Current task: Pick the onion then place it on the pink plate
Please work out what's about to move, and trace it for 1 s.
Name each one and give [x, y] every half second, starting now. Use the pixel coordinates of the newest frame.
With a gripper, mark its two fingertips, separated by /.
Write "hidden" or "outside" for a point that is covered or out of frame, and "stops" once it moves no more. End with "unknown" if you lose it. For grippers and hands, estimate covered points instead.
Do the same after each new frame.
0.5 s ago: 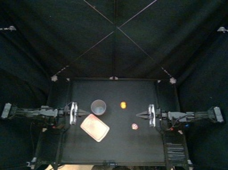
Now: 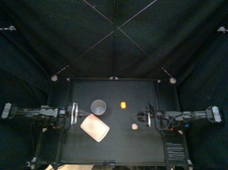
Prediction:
right gripper: [134, 119]/[134, 115] [140, 129]/[138, 124] [138, 129]/[134, 124]

